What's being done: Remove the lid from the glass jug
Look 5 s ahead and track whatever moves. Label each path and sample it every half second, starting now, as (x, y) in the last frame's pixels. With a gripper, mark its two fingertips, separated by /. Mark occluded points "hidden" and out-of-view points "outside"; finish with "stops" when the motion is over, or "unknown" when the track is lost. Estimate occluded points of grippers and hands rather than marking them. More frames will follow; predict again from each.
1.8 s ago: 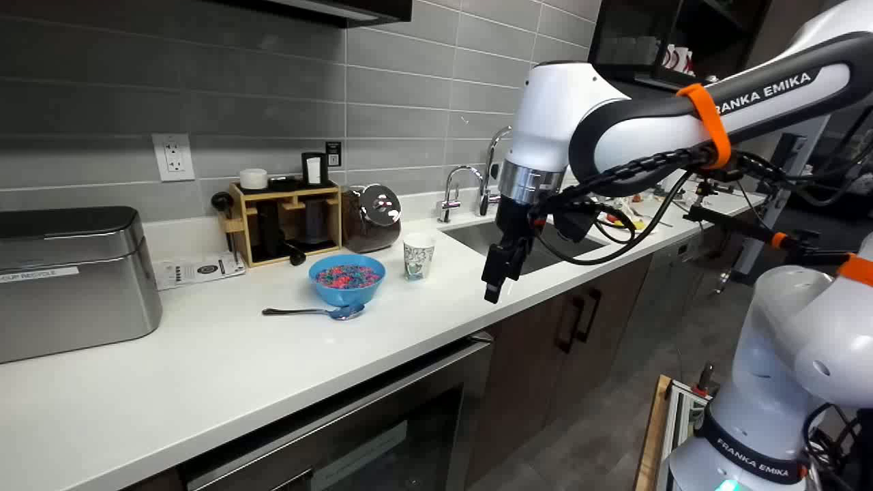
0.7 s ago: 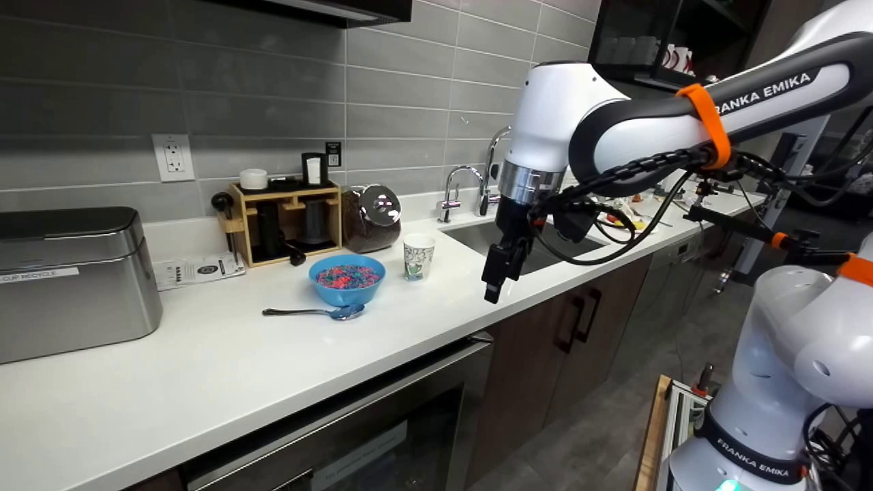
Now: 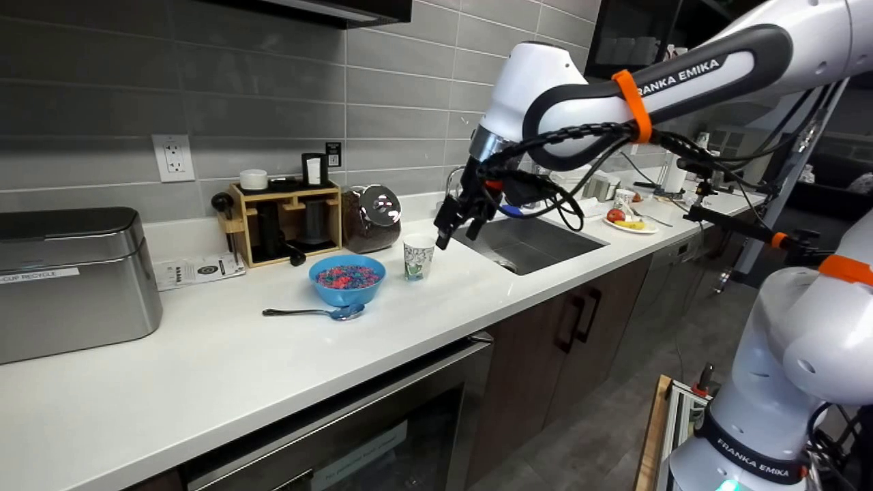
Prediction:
gripper: (469, 238)/(442, 248) (432, 196)/(405, 200) (420, 192)/(393, 196) (411, 193)/(384, 196) (411, 192)/(384, 195) (410, 197)/(384, 200) (402, 196)/(376, 199) (393, 198)/(375, 200) stops

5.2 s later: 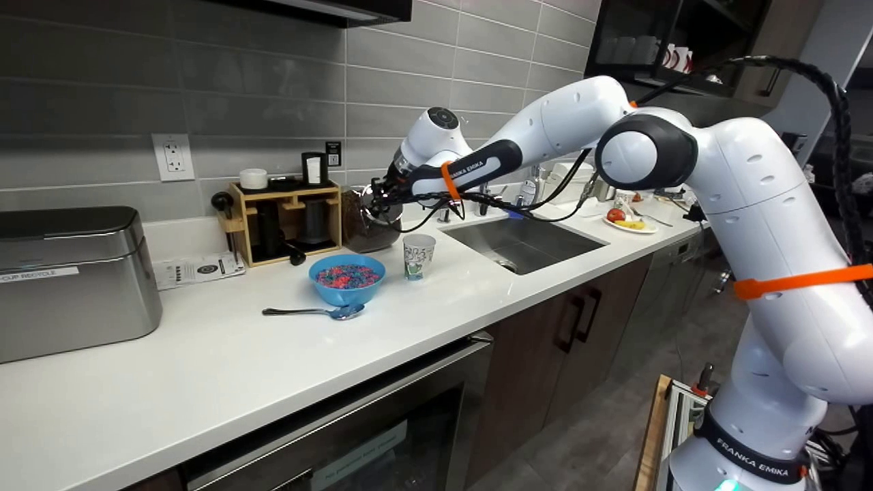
round silver metal lid: (382, 205) (384, 200) (389, 200) (413, 201) (435, 204) (443, 224) (444, 242) (443, 252) stops
gripper: (390, 198)/(377, 200) (391, 193)/(378, 194) (397, 191)/(384, 192) (415, 187)/(402, 189) (443, 197)/(429, 198) (451, 217)/(438, 218) (451, 235)/(438, 237) (448, 243)/(435, 246) stops

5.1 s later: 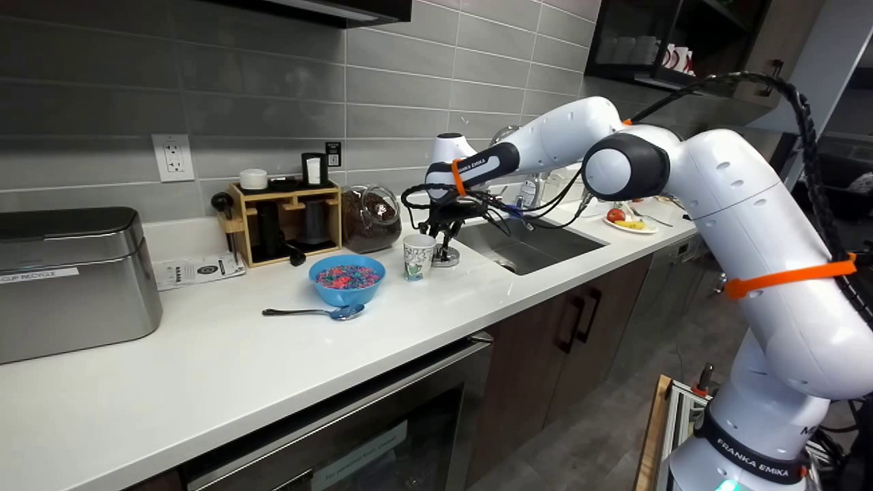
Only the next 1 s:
gripper: (445, 248)/(433, 251) (449, 232)/(425, 237) (460, 205)/(435, 210)

